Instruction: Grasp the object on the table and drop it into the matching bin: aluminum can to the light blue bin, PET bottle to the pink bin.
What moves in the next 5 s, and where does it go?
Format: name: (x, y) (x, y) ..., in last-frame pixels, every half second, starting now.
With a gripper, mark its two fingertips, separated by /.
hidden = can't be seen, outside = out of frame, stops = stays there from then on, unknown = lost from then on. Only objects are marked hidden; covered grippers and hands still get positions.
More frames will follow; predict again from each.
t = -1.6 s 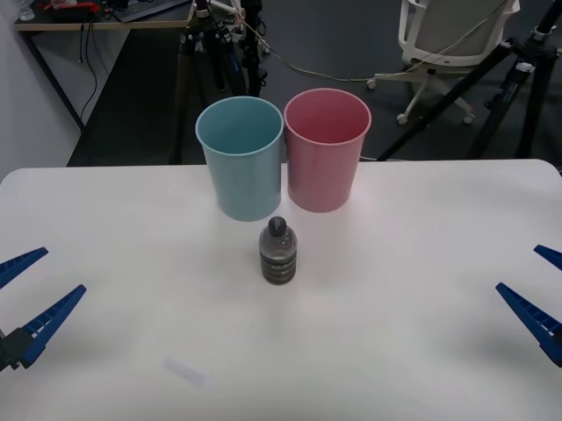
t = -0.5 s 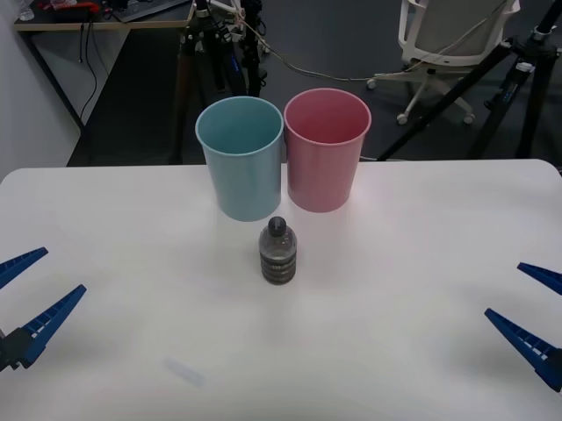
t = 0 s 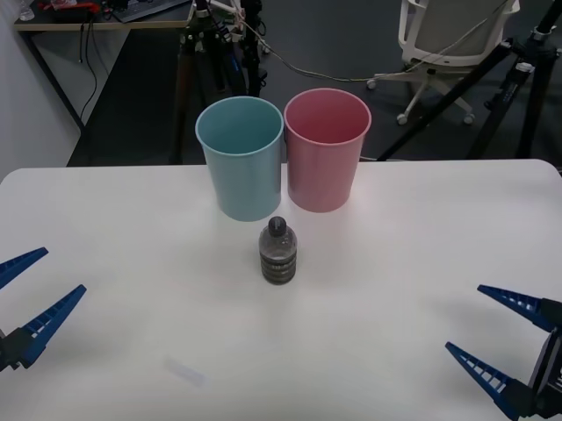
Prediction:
right gripper: (447, 345)/(479, 288) (410, 341)/(444, 287) (373, 337)/(409, 287) (337, 333)/(376, 286) (321, 322)/(363, 280) (304, 311)/(350, 274) (288, 302)/(335, 269) (273, 295)/(320, 264) (262, 286)/(310, 255) (256, 273)/(303, 245) (251, 266)/(298, 236)

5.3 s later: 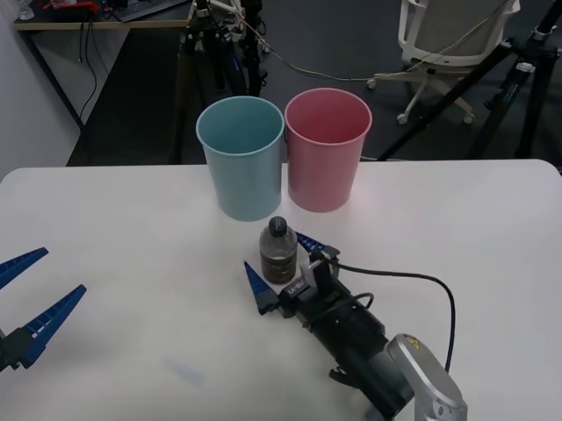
PET bottle with black cap: (278, 252) (278, 252) (278, 252) (280, 253) (283, 257) (287, 261) (311, 258) (369, 244) (429, 224) (477, 200) (481, 154)
right gripper: (245, 262)/(292, 232) (243, 257)/(290, 227) (242, 254)/(289, 223) (245, 253)/(290, 224) (255, 253)/(290, 229) (264, 252)/(290, 235) (291, 247)/(313, 234) (348, 234)/(370, 220) (406, 213)/(429, 199) (451, 188)/(475, 172) (454, 144)/(477, 128)

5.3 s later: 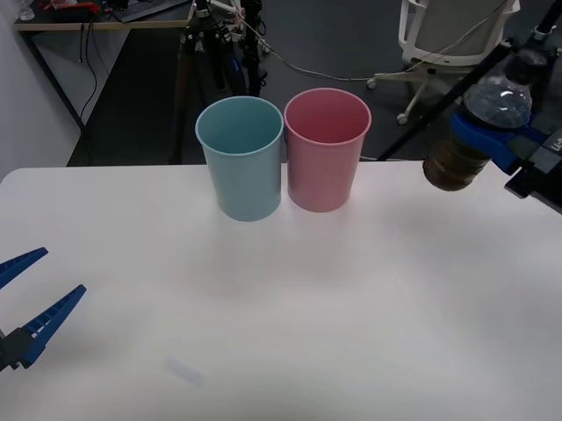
PET bottle with black cap: (484, 124) (442, 87) (408, 60) (372, 56) (352, 57) (347, 57) (341, 63) (328, 112) (316, 160) stops
right gripper: (455, 115)/(479, 99) (415, 76)/(438, 62) (383, 52)/(405, 39) (349, 48)/(371, 37) (330, 54)/(352, 42) (325, 51)/(347, 39) (319, 49)/(342, 37) (311, 51)/(348, 35) (304, 52)/(353, 33) (325, 71)/(371, 47) (359, 109)/(400, 74)

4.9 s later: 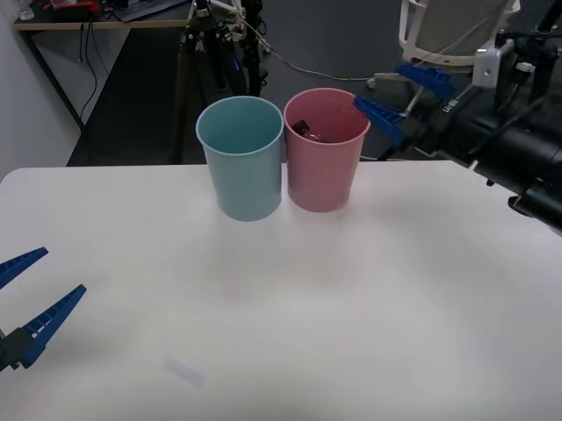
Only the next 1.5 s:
right gripper: (356, 100)/(397, 67) (379, 165)/(417, 123) (395, 220)/(433, 176) (411, 275)/(448, 229)

